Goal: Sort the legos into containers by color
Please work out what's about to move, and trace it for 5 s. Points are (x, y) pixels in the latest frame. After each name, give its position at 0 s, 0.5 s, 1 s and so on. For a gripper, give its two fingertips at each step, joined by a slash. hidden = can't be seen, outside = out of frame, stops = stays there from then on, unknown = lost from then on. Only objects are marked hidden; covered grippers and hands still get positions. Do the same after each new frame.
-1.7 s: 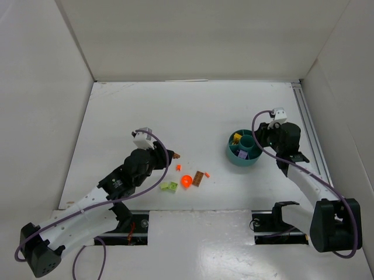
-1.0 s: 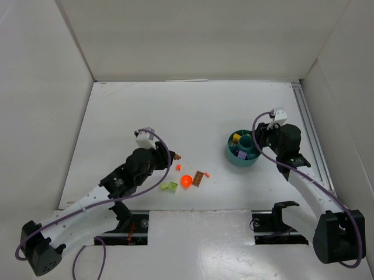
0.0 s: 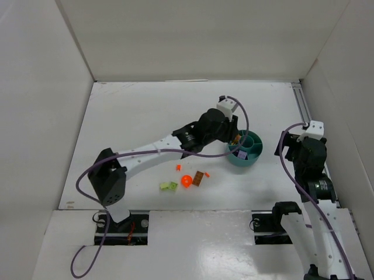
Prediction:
robot's left gripper: (231, 128)/(237, 131) (243, 134)/(249, 137) (241, 138)/(247, 141) (237, 134)/(253, 142) (198, 135)/(219, 141) (172, 148)/(193, 147) (167, 146)/(188, 145) (166, 147)/(187, 145) (165, 149)/(186, 147) (166, 145)/(188, 144) (168, 141)/(190, 139)
robot's right gripper: (281, 141)/(305, 145) (283, 148)/(306, 152) (282, 148)/(306, 151) (282, 148)/(306, 151) (269, 145)/(292, 141) (249, 145)/(268, 136) (246, 139)/(265, 130) (248, 136)/(268, 128) (249, 135)/(270, 128) (247, 135)/(267, 128) (247, 145)/(266, 137)

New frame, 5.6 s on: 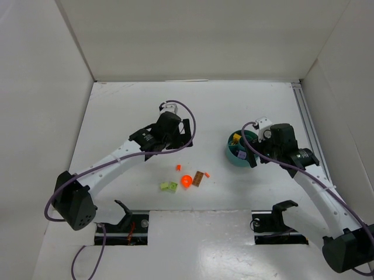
robot's left gripper: (170, 142)/(191, 140) (160, 161)/(181, 156) (159, 171)/(180, 165) (159, 171)/(180, 164) (158, 172)/(179, 166) (158, 173)/(179, 167) (159, 173)/(179, 167) (159, 172)/(180, 167) (161, 167)/(183, 164) stops
robot's right gripper: (246, 158)/(264, 149) (236, 168)/(252, 155) (236, 171)/(252, 159) (236, 171)/(251, 159) (234, 172)/(249, 159) (234, 172)/(249, 159) (236, 170)/(251, 157) (240, 158)/(259, 148) (250, 154)/(270, 146) (254, 155)/(273, 147) (251, 156)/(270, 146)

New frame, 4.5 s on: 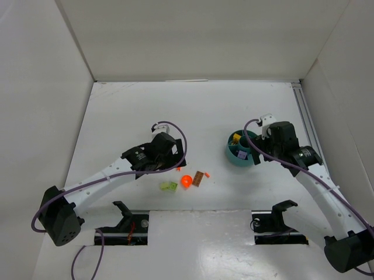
robot's left gripper: (164, 164)/(185, 161) (163, 165)/(184, 162) (166, 172)/(185, 170) (170, 172)/(182, 171) (172, 171)/(180, 170) (176, 170)/(177, 170) (178, 164)/(179, 164) (196, 161)/(197, 161) (211, 162)/(212, 163) (222, 160)/(223, 160) (239, 158)/(240, 158)
robot's right gripper: (254, 155)/(273, 147) (251, 156)/(270, 146) (251, 156)/(269, 146) (251, 156)/(270, 146) (251, 155)/(270, 145) (251, 155)/(270, 145) (251, 155)/(270, 145) (251, 155)/(270, 145) (251, 156)/(270, 146) (252, 155)/(271, 145) (263, 153)/(285, 147)

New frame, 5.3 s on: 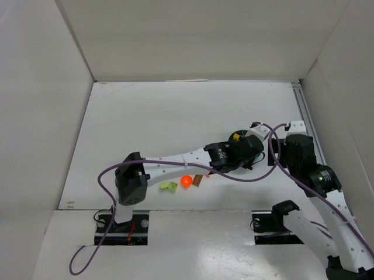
robot's left gripper: (251, 157)/(252, 157) (261, 154)/(261, 154) (255, 147)/(259, 149) (246, 149)/(253, 152) (180, 154)/(198, 154) (168, 166)/(182, 165) (175, 167)/(179, 167) (229, 139)/(234, 140) (254, 140)/(259, 143) (255, 140)/(259, 142) (252, 141)/(261, 146)
robot's right gripper: (273, 153)/(297, 152) (285, 153)/(311, 158) (285, 154)/(311, 158) (285, 154)/(311, 158) (283, 154)/(308, 157) (282, 154)/(307, 157) (282, 154)/(307, 157) (283, 154)/(308, 157) (285, 154)/(311, 158) stops

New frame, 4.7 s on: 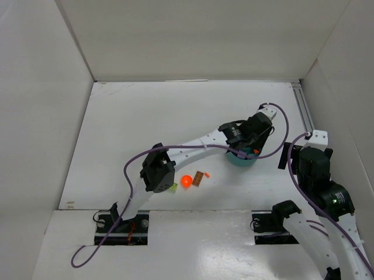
round orange lego: (186, 181) (186, 181) (186, 181) (186, 181) (186, 181) (186, 181) (186, 181) (210, 157) (257, 152) (262, 151) (256, 152)
robot's left gripper: (254, 140)/(261, 144) (237, 141)/(256, 151) (166, 162)/(187, 158) (155, 178)/(174, 168) (155, 179)/(174, 169) (155, 179)/(174, 170) (156, 179)/(174, 170) (157, 178)/(176, 169) (160, 174)/(180, 168) (161, 170)/(181, 166) (159, 169)/(181, 166)
robot's right gripper: (285, 154)/(311, 158) (282, 153)/(307, 154) (228, 164)/(241, 147) (194, 176)/(198, 165) (184, 180)/(187, 172) (186, 179)/(187, 176) (186, 175)/(186, 175) (225, 141)/(225, 141) (277, 145)/(277, 145) (268, 144)/(268, 144) (260, 146)/(261, 146)

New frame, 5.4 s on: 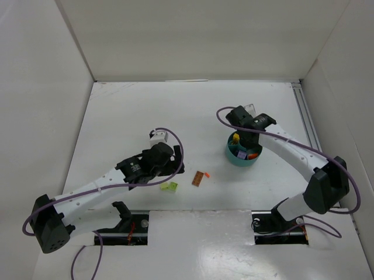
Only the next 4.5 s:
tiny orange lego: (207, 174) hidden hidden hidden (207, 174) (207, 175) hidden hidden hidden (257, 154)
robot's left gripper: (162, 167)/(183, 165) (201, 174)/(217, 179) (208, 183)/(221, 182) (206, 178)/(215, 175) (205, 176)/(210, 173) (206, 175)/(207, 174) (229, 157)/(230, 157) (255, 145)/(257, 146) (259, 145)/(261, 146) (254, 142)/(257, 144)
robot's right gripper: (256, 145)/(263, 143) (273, 148)/(290, 147) (276, 151)/(292, 149) (275, 153)/(290, 150) (275, 153)/(290, 151) (275, 153)/(290, 150) (277, 150)/(302, 148) (281, 145)/(307, 144) stops

